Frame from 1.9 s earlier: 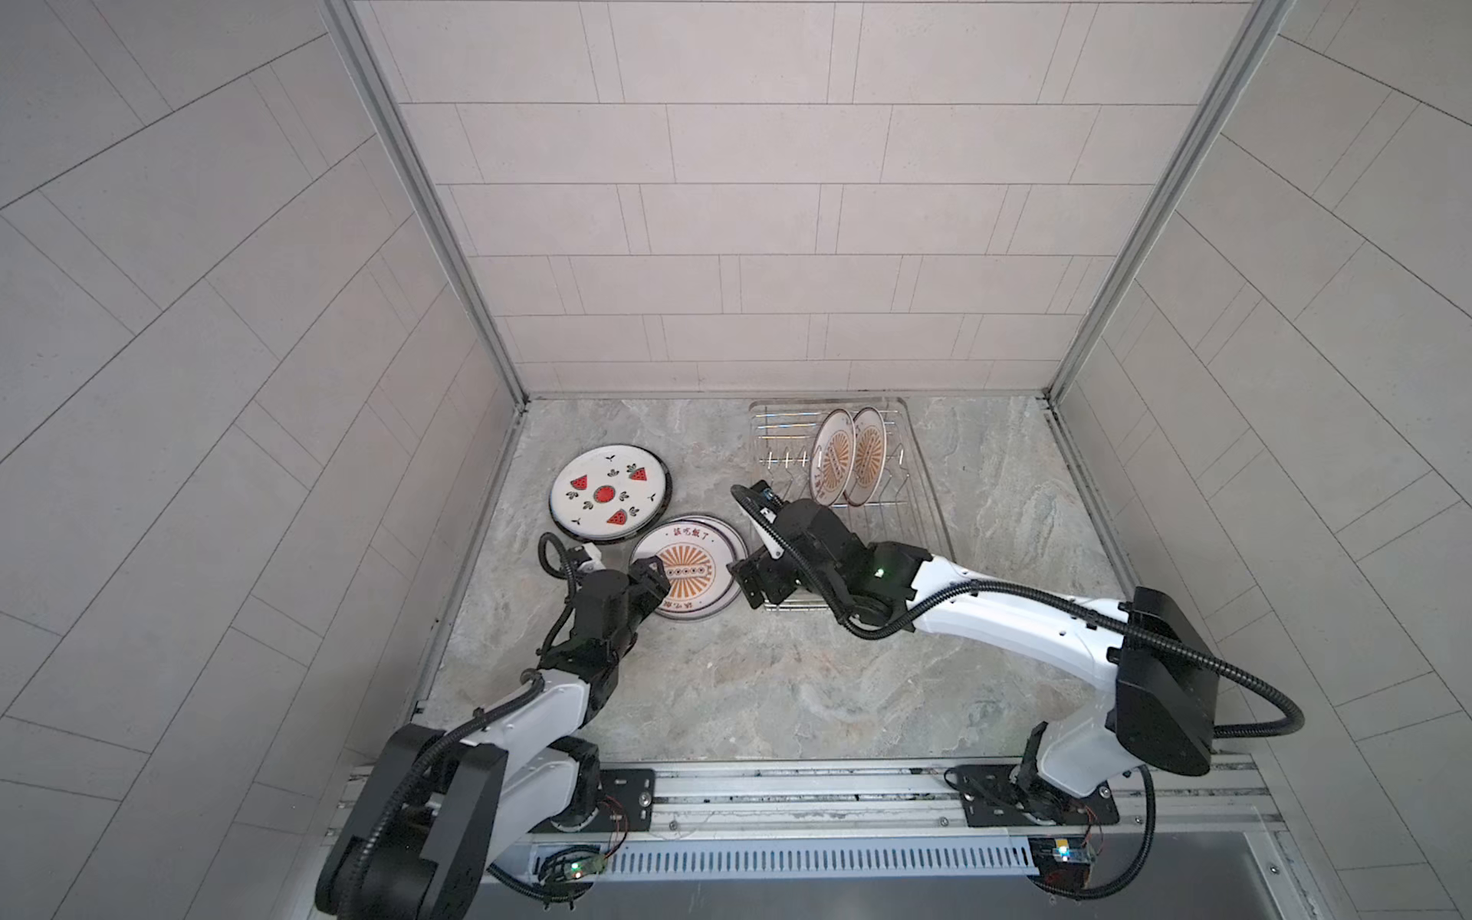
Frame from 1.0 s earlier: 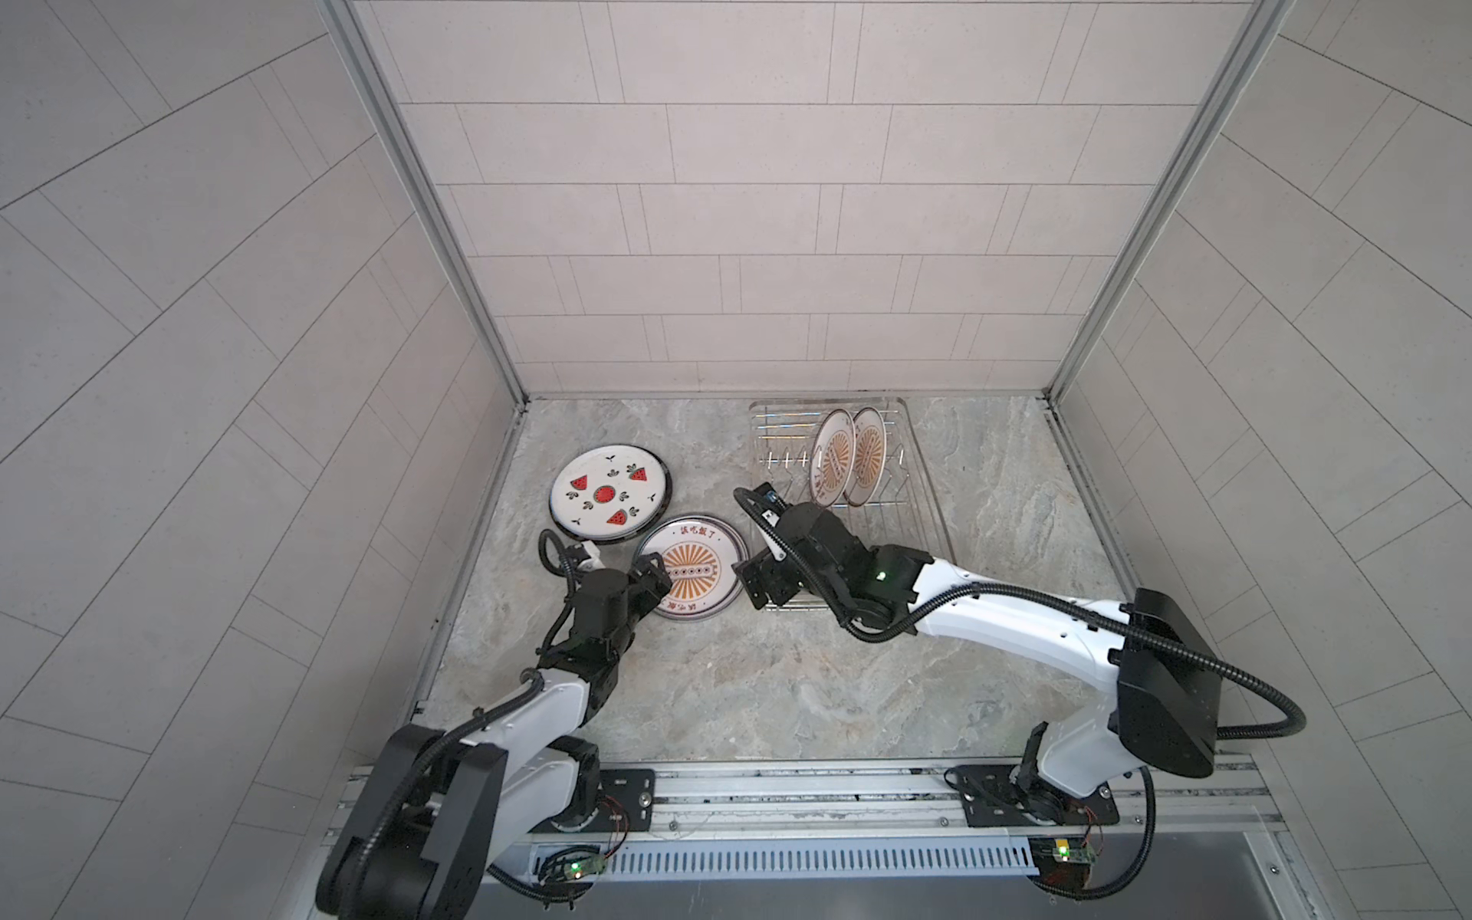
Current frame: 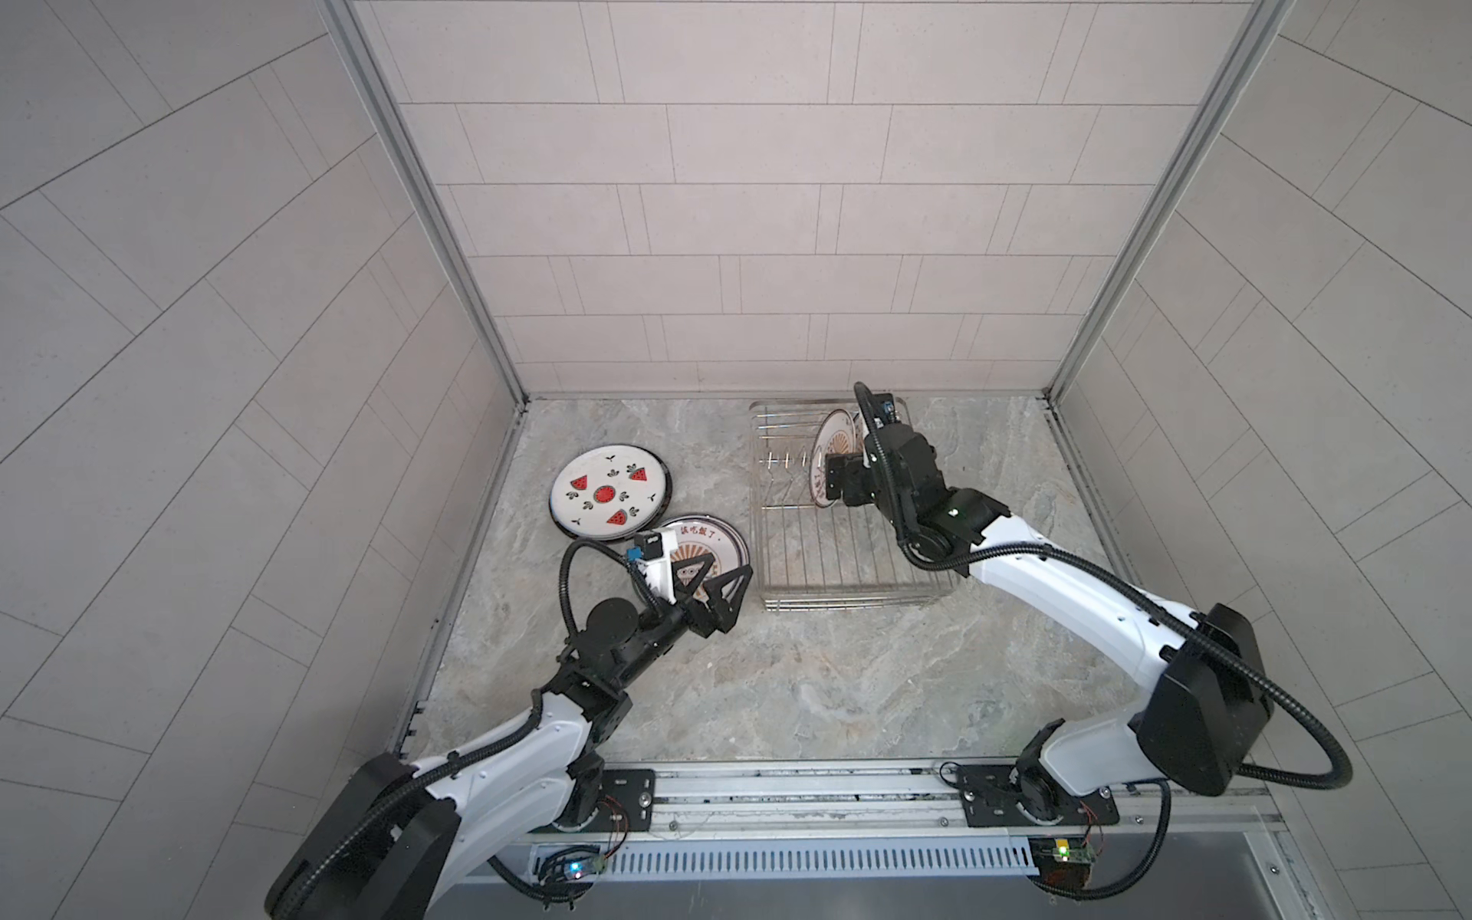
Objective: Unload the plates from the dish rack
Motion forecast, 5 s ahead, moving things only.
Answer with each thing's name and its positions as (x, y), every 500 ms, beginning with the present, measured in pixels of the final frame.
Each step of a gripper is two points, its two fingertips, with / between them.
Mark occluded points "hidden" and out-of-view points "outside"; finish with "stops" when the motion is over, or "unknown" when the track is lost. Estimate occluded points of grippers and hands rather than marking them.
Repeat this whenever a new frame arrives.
white plate with orange sunburst: (833, 458) (833, 458) (833, 458) (832, 458) (832, 457) (840, 457) (849, 464) (834, 481) (796, 497) (768, 524) (759, 529)
right gripper: (823, 460)/(833, 497) (821, 463)/(843, 489) (819, 465)/(849, 482) (821, 466)/(841, 476) (827, 469)/(836, 471) (835, 468)/(845, 470) (851, 473)/(859, 477) (857, 479)/(864, 485) (828, 472)/(835, 481) (796, 492)/(803, 501) (787, 495)/(794, 504)

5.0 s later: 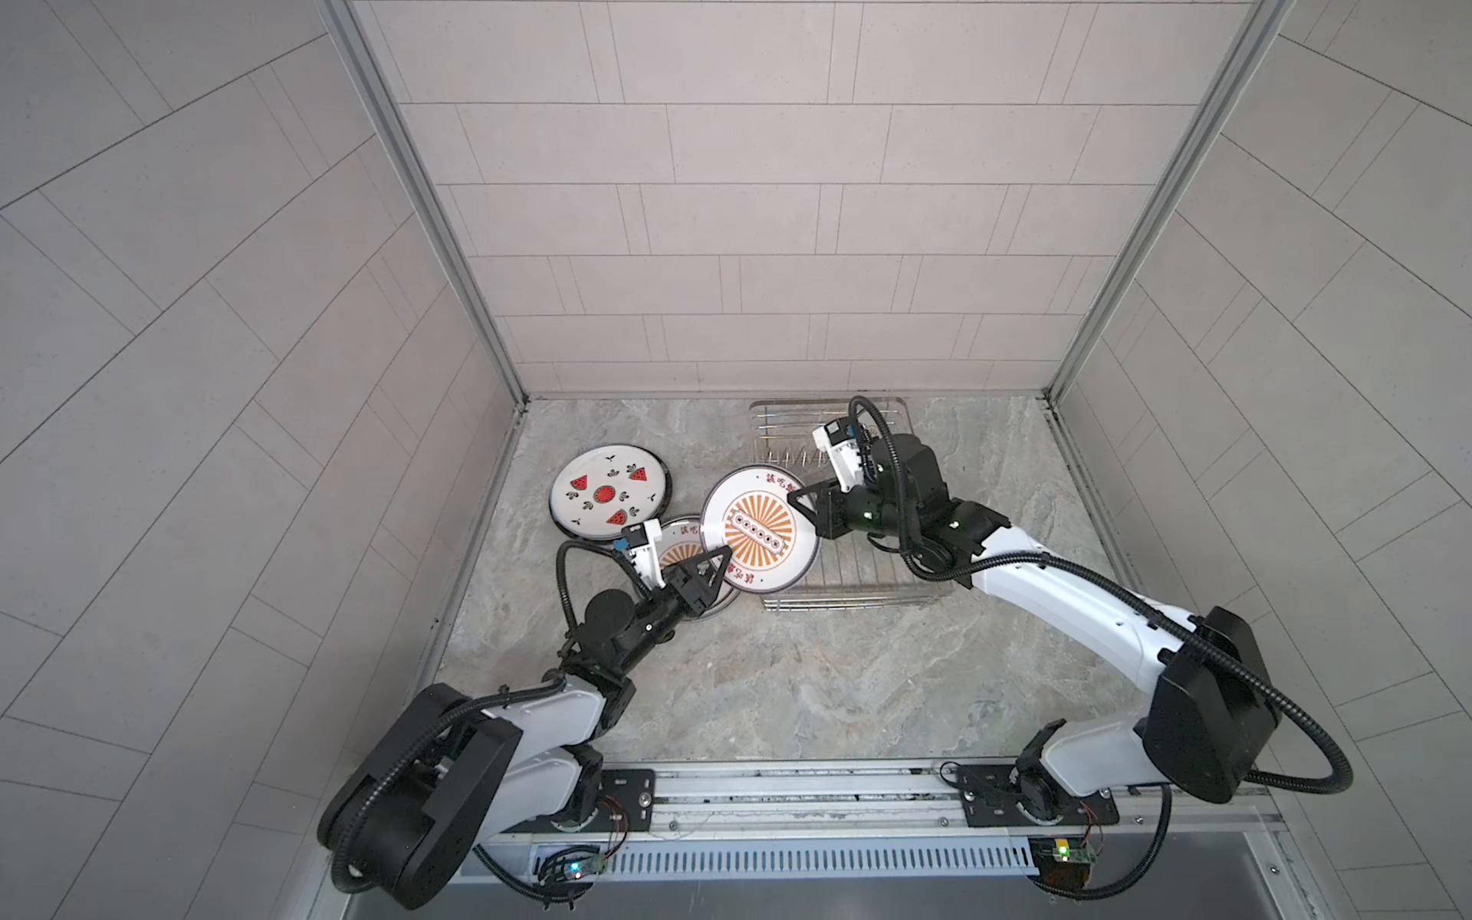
white plate with orange sunburst: (759, 529) (752, 529) (751, 531) (750, 534) (749, 537) (734, 533) (695, 530) (671, 541) (670, 558) (678, 566) (682, 566)
left gripper: (731, 547)/(727, 561) (718, 550)/(715, 561) (715, 552)/(713, 563) (713, 555)/(710, 564) (710, 558)/(707, 567) (698, 557)/(696, 566) (664, 562)/(665, 571) (644, 575)/(647, 585) (644, 592)/(647, 601) (650, 595)/(655, 606) (657, 591)/(661, 604)
right gripper: (787, 495)/(794, 504) (780, 495)/(787, 504) (773, 499)/(782, 509) (767, 504)/(777, 515) (757, 509)/(775, 525) (757, 521)/(784, 552) (742, 541)/(770, 579) (718, 556)/(749, 595) (704, 558)/(736, 599) stops

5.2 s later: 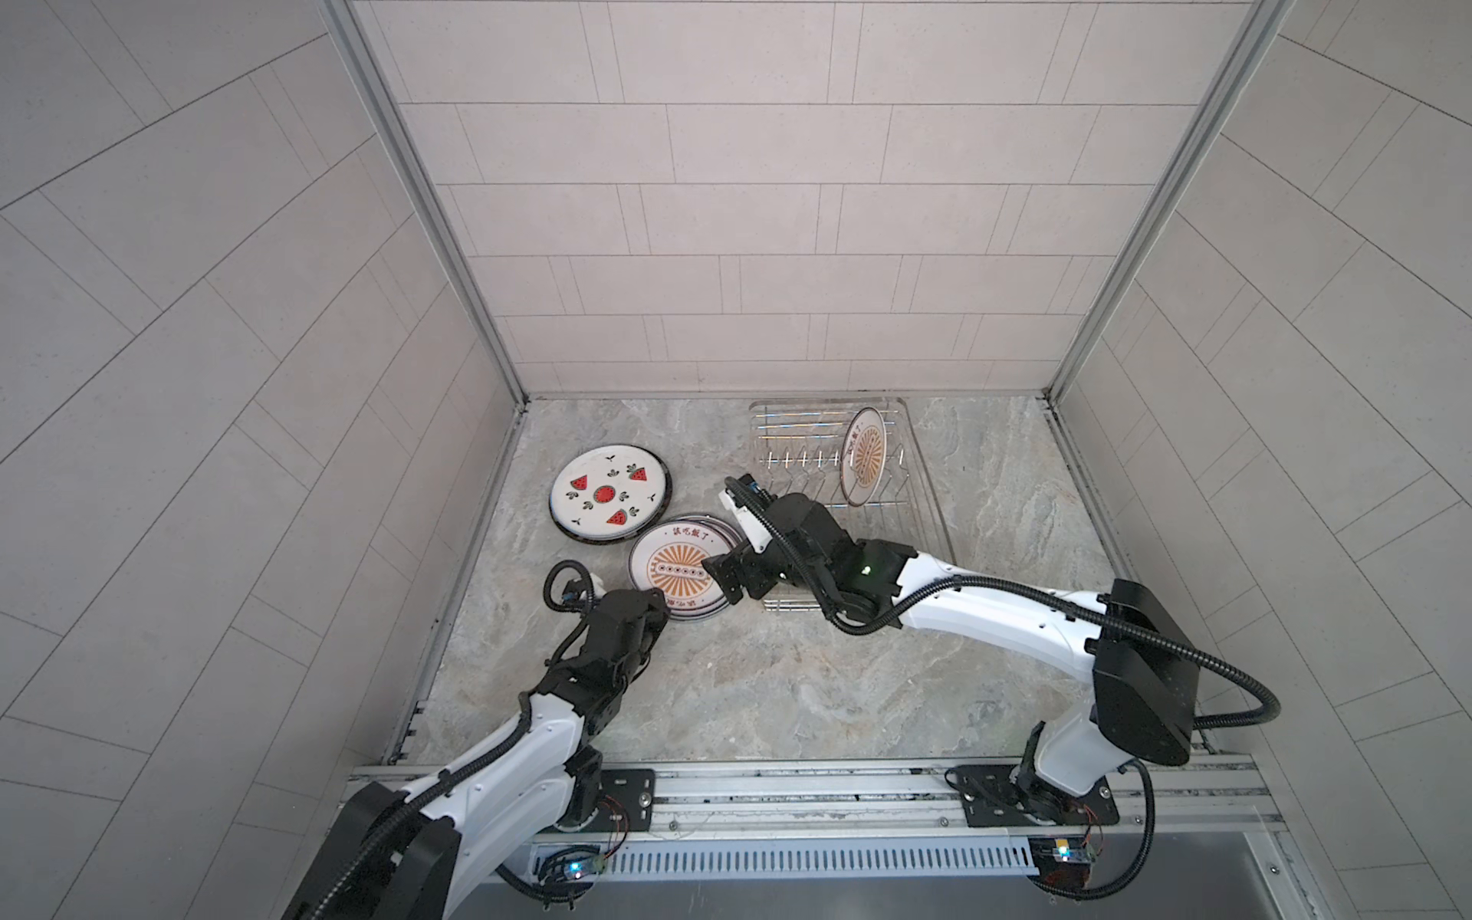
left gripper: (660, 589)/(662, 603) (665, 577)/(667, 600) (667, 570)/(669, 600) (669, 567)/(672, 597) (670, 561)/(672, 595) (676, 555)/(679, 590) (685, 561)/(706, 574) (694, 565)/(729, 561) (705, 560)/(742, 560) (720, 555)/(754, 565) (722, 549)/(754, 563)
right gripper: (702, 561)/(731, 600) (702, 561)/(734, 603) (704, 561)/(736, 603) (707, 561)/(737, 603) (711, 559)/(741, 601) (734, 543)/(759, 586) (803, 484)/(814, 526) (856, 440)/(862, 477) (847, 455)/(876, 472) (852, 463)/(875, 471) (858, 464)/(869, 469)

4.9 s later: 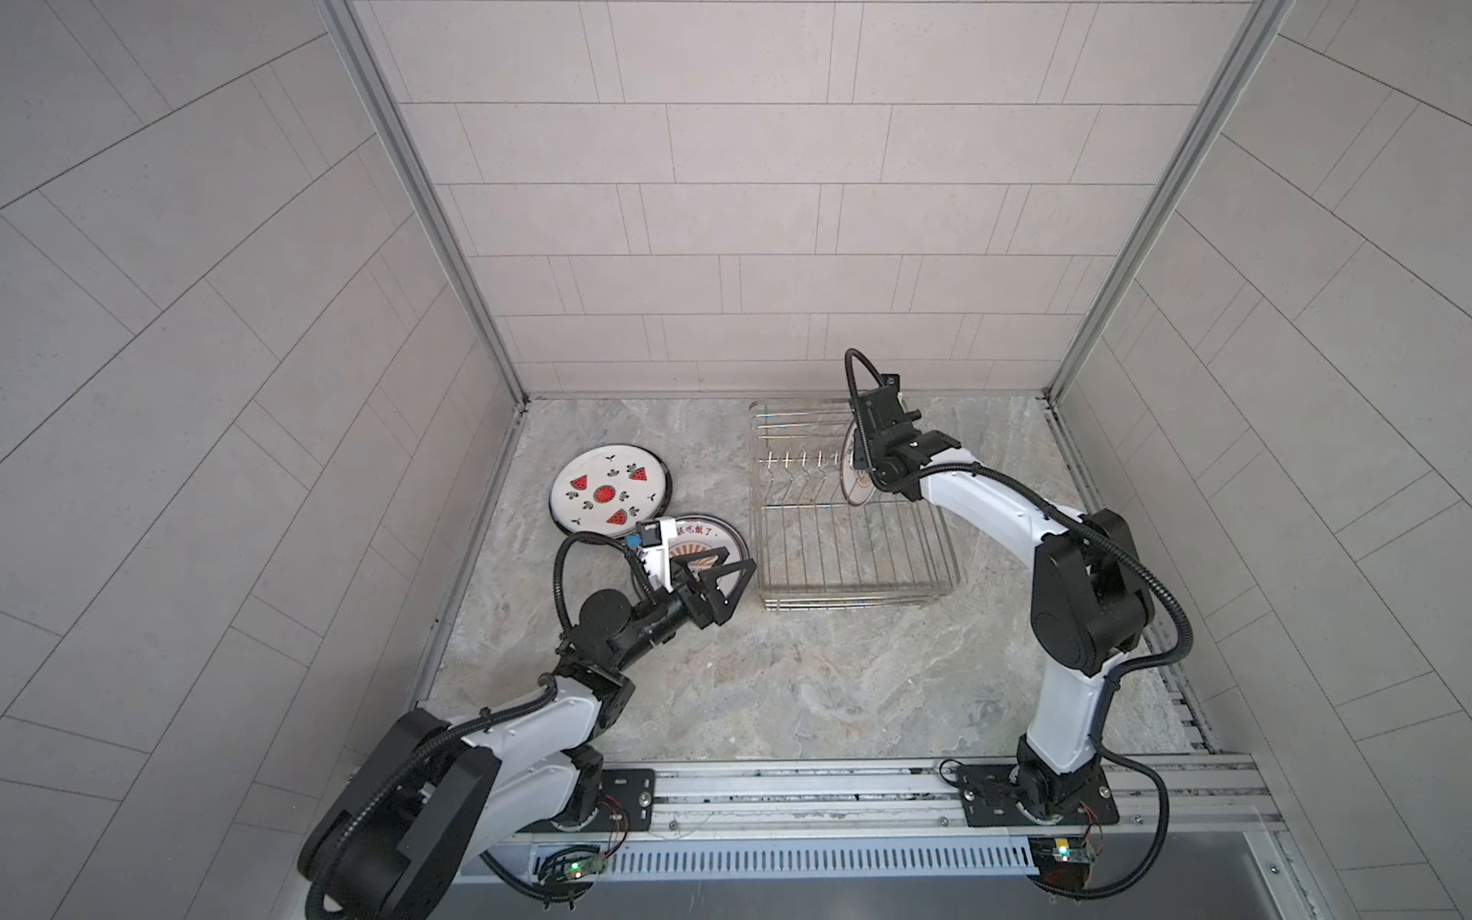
white plate with orange sunburst: (865, 455) (866, 454) (875, 449) (871, 457) (828, 477) (778, 504) (756, 517) (739, 526) (729, 531) stops
left gripper: (722, 550)/(754, 563) (721, 548)/(753, 563) (719, 548)/(749, 563) (715, 550)/(747, 564) (713, 552)/(745, 568) (714, 555)/(740, 568) (716, 557)/(724, 570) (714, 559)/(712, 569) (705, 562)/(703, 569) stops
right gripper: (858, 465)/(869, 469) (860, 463)/(869, 468) (870, 458)/(879, 463) (881, 460)/(888, 465) (861, 462)/(868, 471) (812, 480)/(819, 490) (790, 491)/(797, 500) (774, 498)/(781, 507) (764, 503)/(770, 512) (756, 512)/(765, 521) (750, 519)/(771, 538)

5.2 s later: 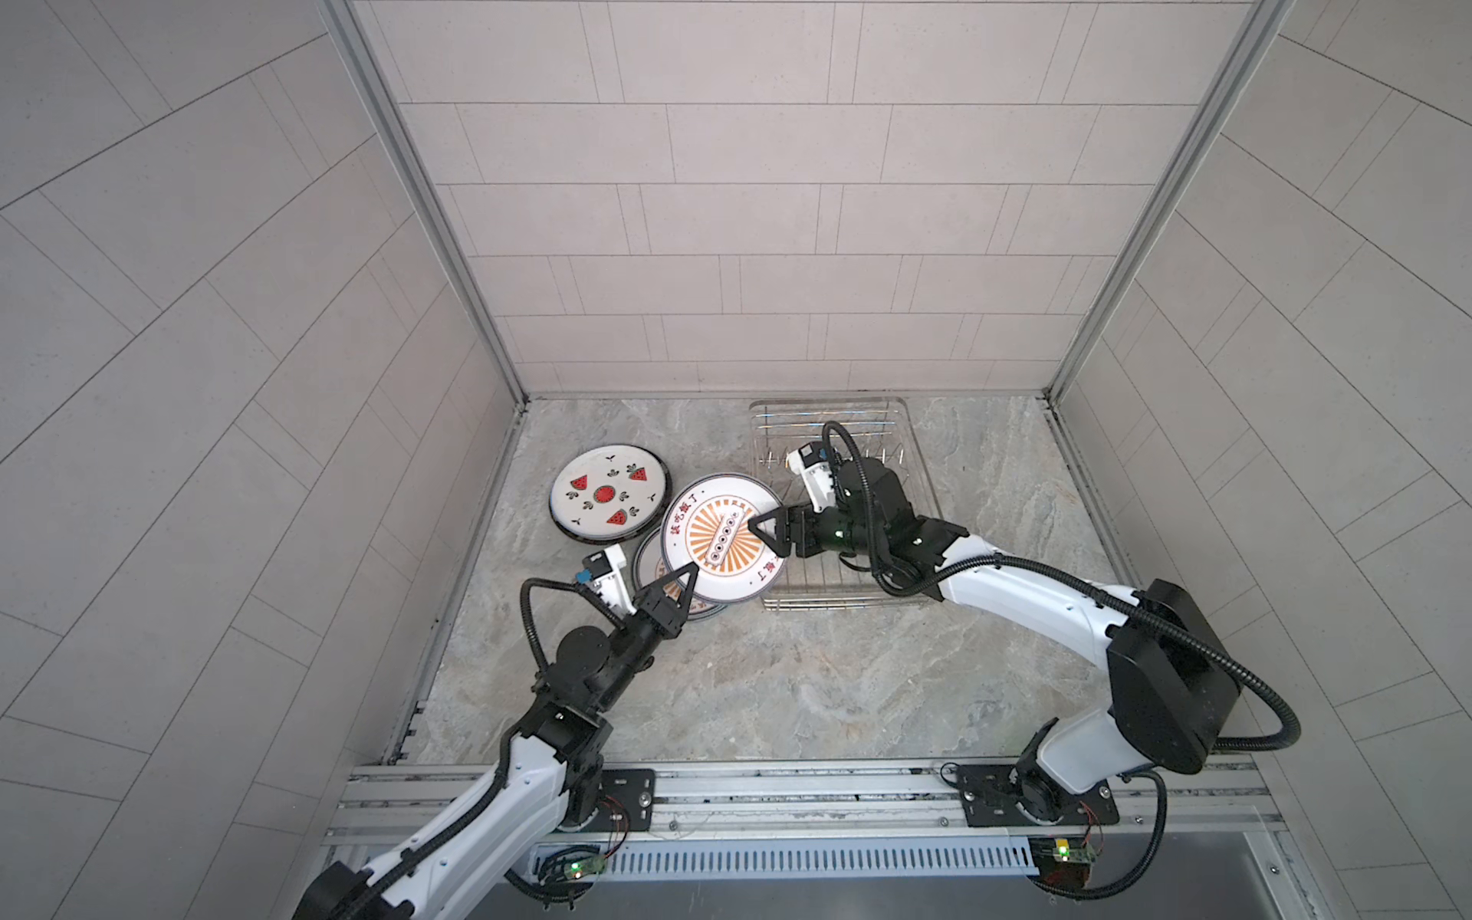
white plate with orange sunburst: (722, 538) (705, 546) (688, 553) (675, 559) (680, 562) stops
left gripper: (697, 563)/(695, 573) (680, 573)/(680, 582) (664, 582)/(665, 591) (652, 589)/(654, 598) (659, 589)/(661, 600) (663, 587)/(665, 600) (664, 581)/(667, 599) (665, 576)/(669, 598) (666, 568)/(671, 596) (666, 559)/(673, 593) (667, 553)/(674, 590)
right gripper: (747, 522)/(775, 547) (742, 533)/(769, 562) (736, 543)/(764, 577) (730, 553)/(757, 589) stops

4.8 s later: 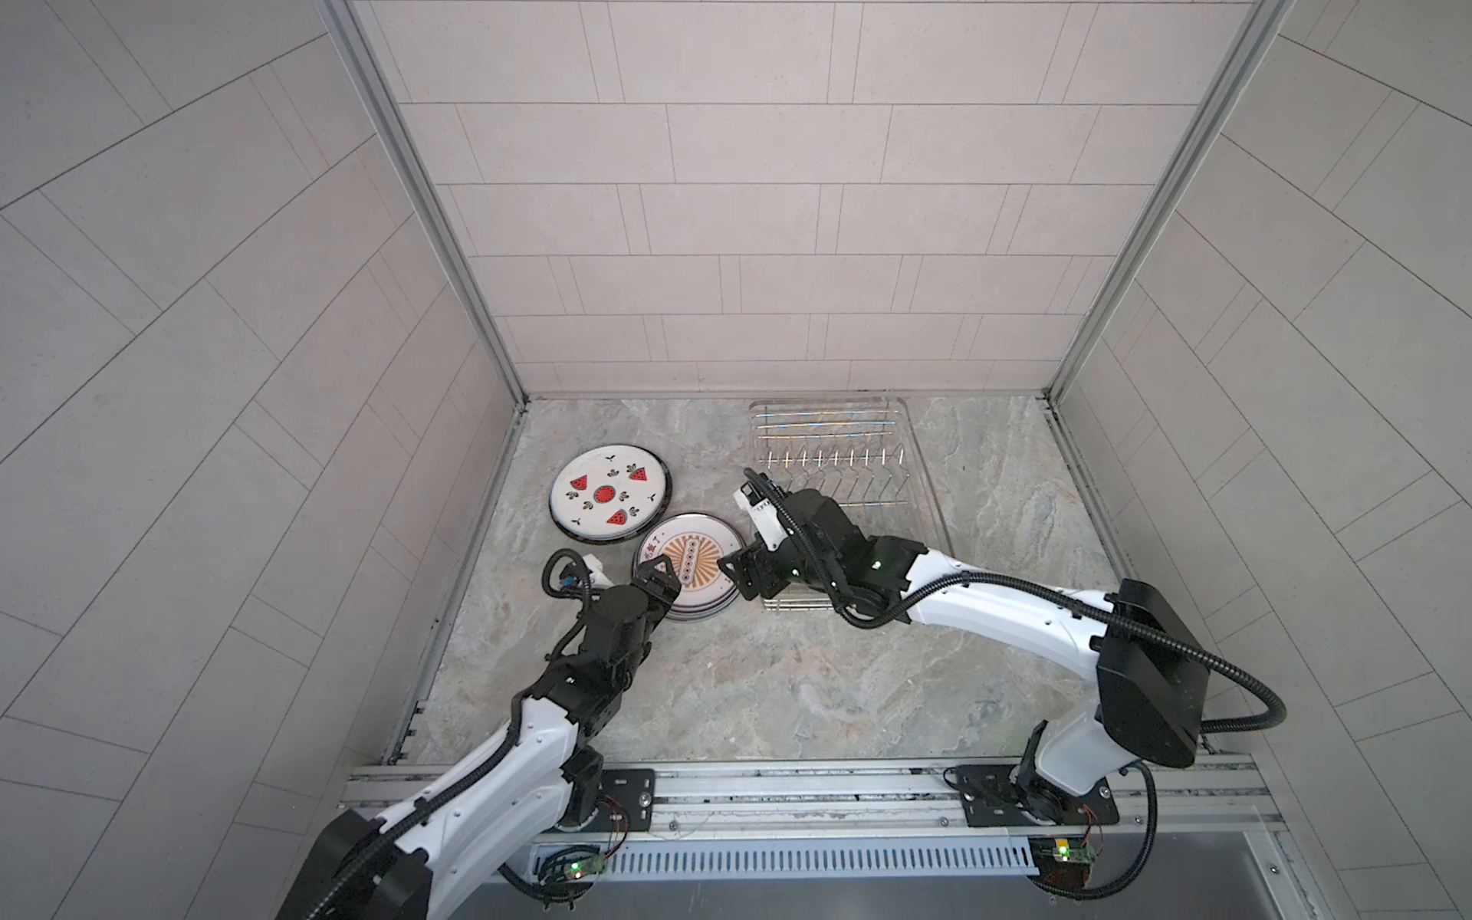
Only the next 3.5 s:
left gripper: (667, 554)/(674, 591) (667, 550)/(675, 588) (657, 512)/(673, 559) (596, 499)/(645, 521) (548, 522)/(623, 514) stops
right gripper: (718, 561)/(747, 598) (735, 554)/(761, 594) (826, 503)/(839, 543) (930, 500)/(981, 519) (964, 530)/(1055, 534) (960, 524)/(1046, 529) (953, 521)/(1036, 525) (951, 521)/(1033, 526)

